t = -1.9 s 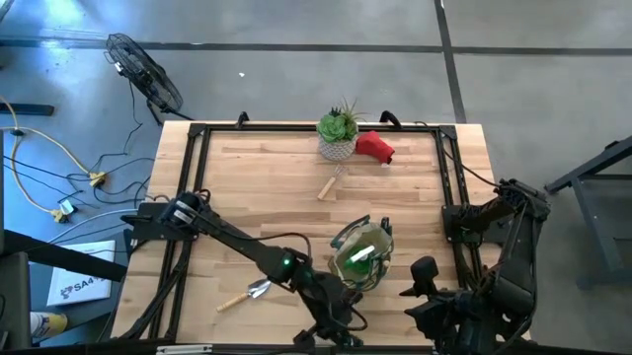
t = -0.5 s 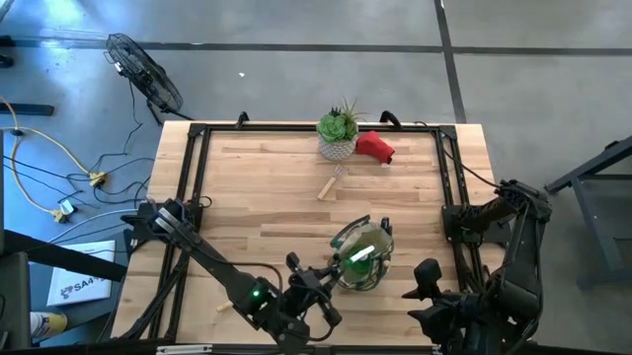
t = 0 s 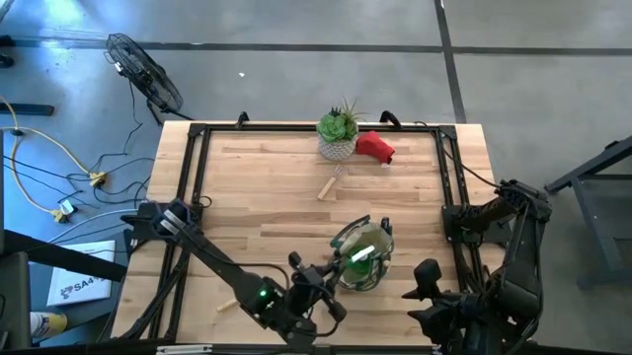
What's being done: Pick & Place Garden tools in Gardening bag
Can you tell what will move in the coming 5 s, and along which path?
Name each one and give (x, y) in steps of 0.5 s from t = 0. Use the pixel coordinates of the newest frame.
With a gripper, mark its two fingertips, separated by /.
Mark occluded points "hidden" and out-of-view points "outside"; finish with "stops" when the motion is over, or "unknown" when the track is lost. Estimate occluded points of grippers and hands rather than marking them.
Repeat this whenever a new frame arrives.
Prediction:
robot's left gripper: (343, 260)/(346, 263) (342, 255)/(345, 257) (339, 254)/(342, 256) (339, 257)/(341, 259) (344, 259)/(347, 261) (358, 259)/(364, 265) (357, 257)/(364, 263) (363, 260)/(369, 267) (364, 262)/(372, 272) (362, 257)/(376, 276) (364, 258)/(377, 280)
robot's right gripper: (408, 311)/(403, 297) (409, 312)/(404, 298) (410, 313)/(404, 299) (415, 317)/(408, 303) (419, 319)/(411, 307) (421, 320)/(412, 308) (421, 320)/(412, 308) (421, 321)/(413, 308) (421, 321)/(413, 308) (422, 321)/(414, 308) (416, 325)/(408, 310)

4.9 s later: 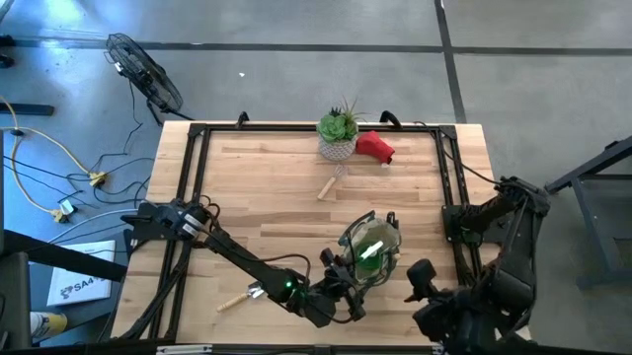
robot's left gripper: (364, 258)/(377, 279) (367, 264)/(378, 287) (366, 262)/(376, 285) (352, 253)/(363, 278) (302, 238)/(317, 264) (281, 189)/(293, 210) (275, 133)/(284, 152) (276, 150)/(281, 169) (257, 186)/(259, 204) (237, 237)/(239, 257) (238, 309)/(239, 332)
robot's right gripper: (414, 317)/(407, 303) (415, 334)/(406, 319) (427, 345)/(417, 329) (421, 331)/(414, 315) (441, 331)/(438, 314) (420, 318)/(419, 302) (381, 307)/(380, 291) (383, 341)/(385, 325) (365, 333)/(367, 319) (369, 337)/(370, 321) (373, 341)/(372, 325)

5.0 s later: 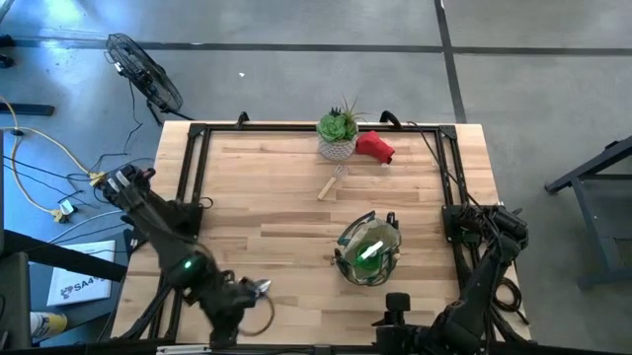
metal trowel with wooden handle: (245, 295) (245, 295) (245, 295) (245, 295) (245, 295) (245, 295) (245, 295) (245, 295) (243, 302) (241, 311) (244, 321)
robot's left gripper: (236, 312)/(237, 335) (208, 288)/(216, 309) (227, 293)/(233, 313) (222, 289)/(227, 310) (230, 291)/(235, 311) (229, 293)/(235, 313) (224, 297)/(231, 316) (224, 298)/(231, 316) (226, 306)/(228, 310) (222, 306)/(223, 310) (223, 342)/(223, 347)
robot's right gripper: (373, 341)/(372, 325) (364, 334)/(362, 319) (364, 343)/(361, 327) outside outside outside outside outside outside outside outside

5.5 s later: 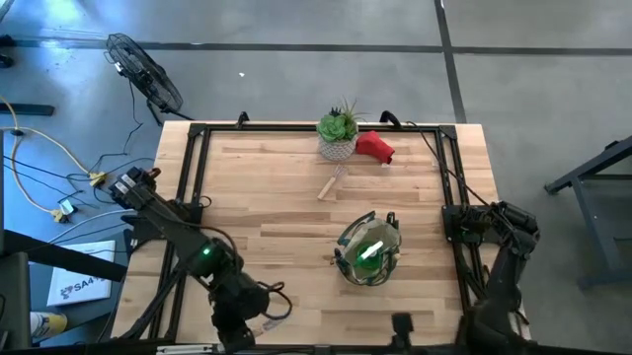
metal trowel with wooden handle: (255, 332) (290, 309) (315, 298) (319, 301) (321, 302) (321, 302) (322, 301) (323, 299) (325, 299) (355, 330) (385, 337)
robot's left gripper: (231, 348)/(232, 352) (289, 316)/(290, 320) (304, 316)/(306, 318) (307, 319)/(309, 321) (309, 320)/(310, 323) (309, 319)/(310, 322) (309, 319)/(310, 321) (307, 318)/(309, 320) (311, 314)/(314, 322) (308, 319)/(309, 329) (296, 326)/(293, 340)
robot's right gripper: outside (337, 341)/(334, 325) (323, 318)/(322, 308) (323, 317)/(324, 308) (317, 306)/(318, 297) (316, 316)/(316, 307) (314, 307)/(313, 299) (315, 304)/(315, 299) (318, 301)/(318, 297) (347, 334)/(347, 329) (372, 338)/(374, 333)

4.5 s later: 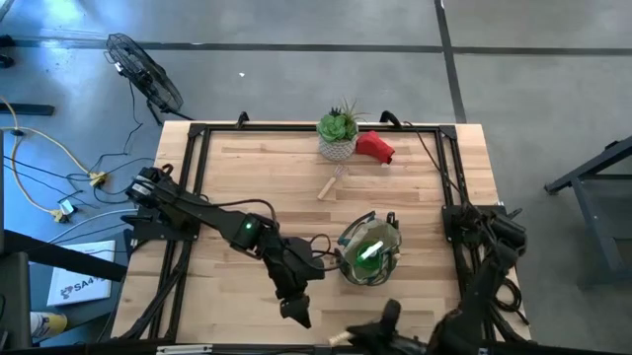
metal trowel with wooden handle: (355, 330) (385, 337) (381, 316) (378, 296) (376, 280) (371, 271) (367, 265) hidden hidden hidden (391, 352)
robot's left gripper: (308, 319)/(309, 329) (296, 326)/(293, 340) (290, 281)/(291, 296) (289, 276)/(291, 291) (288, 276)/(290, 291) (289, 275)/(290, 290) (289, 275)/(290, 290) (289, 275)/(290, 290) (291, 271)/(293, 286) stops
robot's right gripper: (347, 334)/(347, 329) (372, 338)/(374, 333) (378, 312)/(379, 308) (369, 288)/(371, 284) (371, 282)/(373, 278) (365, 270)/(367, 266) (365, 272)/(367, 268) (375, 317)/(375, 312) outside outside outside

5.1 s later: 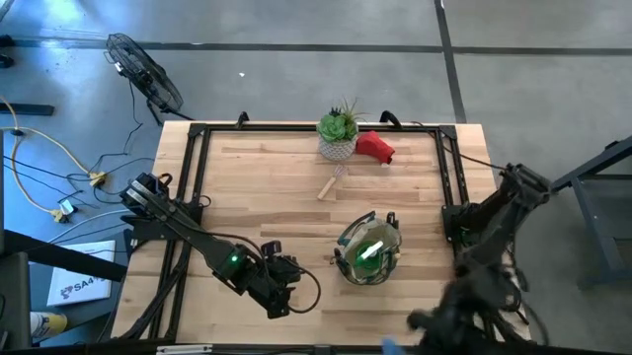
metal trowel with wooden handle: (391, 352) (395, 295) (412, 336) (408, 336) (391, 307) (374, 278) (371, 269) (369, 266) (360, 267) stops
robot's right gripper: outside (387, 302)/(390, 296) outside outside (356, 336)/(358, 331) (365, 283)/(367, 279) (367, 268)/(369, 265) (365, 267)/(368, 263) (352, 267)/(354, 263) (355, 264)/(357, 260) (357, 264)/(359, 261)

